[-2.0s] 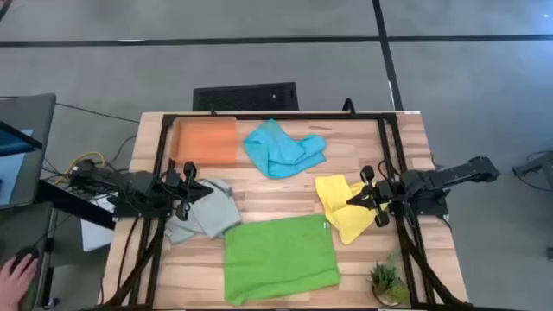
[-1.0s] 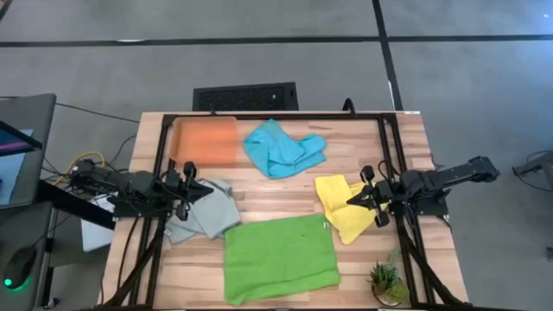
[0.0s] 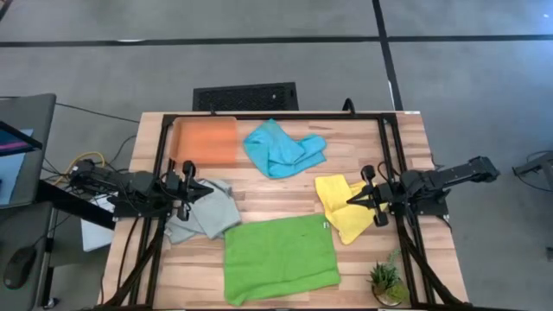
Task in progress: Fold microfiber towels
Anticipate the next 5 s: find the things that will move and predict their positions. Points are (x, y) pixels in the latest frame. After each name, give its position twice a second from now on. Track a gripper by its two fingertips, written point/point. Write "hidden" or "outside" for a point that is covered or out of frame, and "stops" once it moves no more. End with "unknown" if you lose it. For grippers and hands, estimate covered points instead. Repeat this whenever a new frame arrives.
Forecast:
robot's left gripper: (214, 190)/(214, 190) (214, 194)/(214, 194) (214, 194)/(214, 194) (211, 189)/(211, 189) (222, 181)/(222, 181) (227, 184)/(227, 184) (228, 183)/(228, 183) (228, 181)/(228, 181) (227, 178)/(227, 178) (226, 171)/(226, 171) (229, 172)/(229, 172)
robot's right gripper: (346, 203)/(346, 201) (347, 203)/(346, 201) (347, 201)/(347, 201) (350, 181)/(350, 181) (339, 163)/(339, 163) (330, 165)/(331, 165) (318, 165)/(318, 161) (315, 168)/(316, 158) (313, 172)/(314, 162) (313, 167)/(315, 159) (317, 167)/(318, 159)

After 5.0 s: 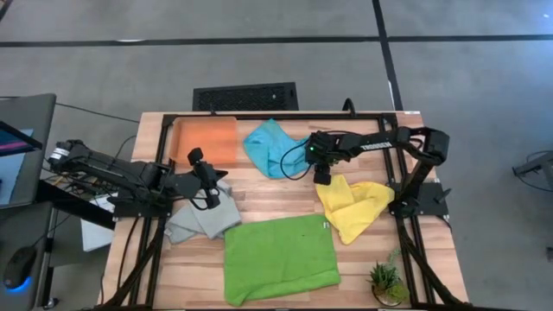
robot's left gripper: (229, 172)/(229, 172) (229, 173)/(229, 173) (229, 173)/(229, 173) (229, 173)/(229, 173) (230, 166)/(232, 171) (254, 166)/(254, 174) (273, 167)/(271, 175) (277, 170)/(275, 175) (272, 170)/(269, 175) (273, 166)/(270, 171) (271, 166)/(268, 170)
robot's right gripper: (317, 167)/(318, 159) (317, 165)/(318, 157) (317, 163)/(317, 156) (317, 158)/(317, 158) (318, 161)/(318, 161) (318, 156)/(318, 156) stops

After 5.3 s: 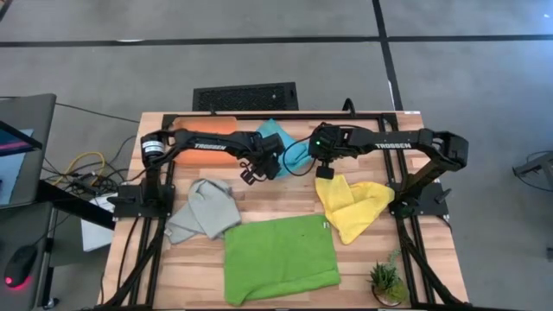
blue microfiber towel: (282, 150) (282, 150) (282, 149) (282, 149) (281, 153) (279, 156) (284, 154) (290, 142) (292, 126) (294, 116) (294, 130)
robot's left gripper: (272, 167)/(268, 171) (269, 163)/(265, 167) (264, 157)/(260, 160) (262, 160)/(261, 161) (256, 176)/(256, 176) (257, 187)/(257, 187) (257, 167)/(257, 167) (253, 134)/(253, 134) (258, 105)/(258, 105) (258, 102)/(258, 102) (258, 125)/(258, 125)
robot's right gripper: (318, 155)/(318, 154) (318, 154)/(318, 154) (318, 154)/(319, 154) (319, 154)/(319, 154) (321, 157)/(322, 156) (325, 166)/(325, 166) (327, 150)/(327, 150) (329, 128)/(329, 128) (335, 103)/(335, 103) (337, 98)/(337, 98) (337, 120)/(337, 120)

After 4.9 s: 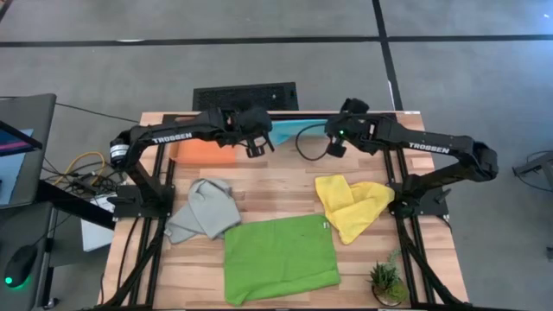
blue microfiber towel: (294, 130) (295, 123) (295, 112) (296, 144) (304, 156) (309, 161) stops
robot's left gripper: (258, 123)/(258, 123) (256, 105)/(256, 105) (256, 95)/(256, 95) (252, 142)/(252, 142) (245, 149)/(245, 149) (267, 177)/(267, 177) (272, 180)/(272, 185) (273, 184)/(276, 189) (276, 187)/(280, 190) stops
robot's right gripper: (337, 121)/(337, 120) (341, 106)/(341, 106) (344, 99)/(344, 99) (341, 135)/(341, 134) (348, 139)/(348, 138) (347, 139)/(348, 139) stops

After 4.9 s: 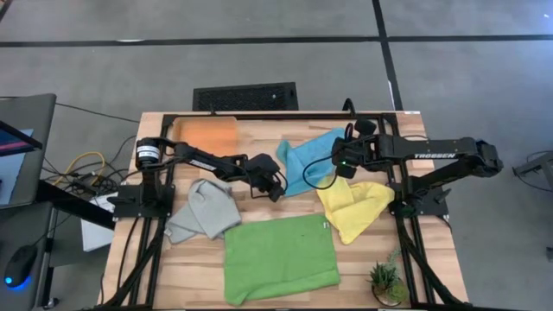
blue microfiber towel: (309, 161) (309, 161) (309, 161) (309, 161) (309, 161) (309, 161) (308, 159) (304, 143) (297, 118) (294, 128) (294, 145)
robot's left gripper: (281, 189)/(285, 193) (280, 188)/(283, 192) (281, 188)/(284, 192) (281, 188)/(285, 192) (284, 191)/(288, 194) (288, 193)/(289, 195) (279, 182)/(279, 182) (266, 145)/(266, 145) (255, 95)/(255, 95) (245, 120)/(245, 120) (246, 155)/(246, 155)
robot's right gripper: (345, 142)/(345, 142) (345, 142)/(345, 142) (345, 142)/(345, 142) (345, 142)/(345, 142) (345, 142)/(345, 142) (345, 142)/(345, 141) (345, 142)/(345, 141) (341, 126)/(341, 125) (341, 96)/(341, 96) (341, 119)/(342, 118) (341, 154)/(342, 153)

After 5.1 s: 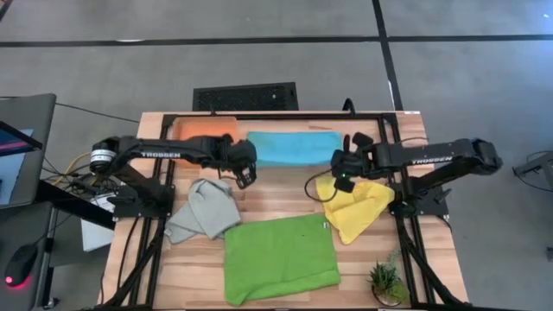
blue microfiber towel: (294, 149) (292, 167) stops
robot's left gripper: (246, 163)/(246, 163) (240, 189)/(240, 189) (241, 181)/(241, 181) (243, 165)/(243, 165) (246, 161)/(246, 161) (247, 160)/(247, 160) (249, 155)/(252, 159) (248, 160)/(250, 167) (259, 177)/(258, 185) (259, 172)/(259, 180) (260, 172)/(260, 181)
robot's right gripper: (342, 160)/(342, 159) (342, 183)/(342, 183) (342, 173)/(342, 173) (340, 158)/(341, 158) (340, 154)/(340, 154) (337, 152)/(338, 151) (336, 152)/(340, 146) (332, 152)/(337, 142) (328, 164)/(332, 154) stops

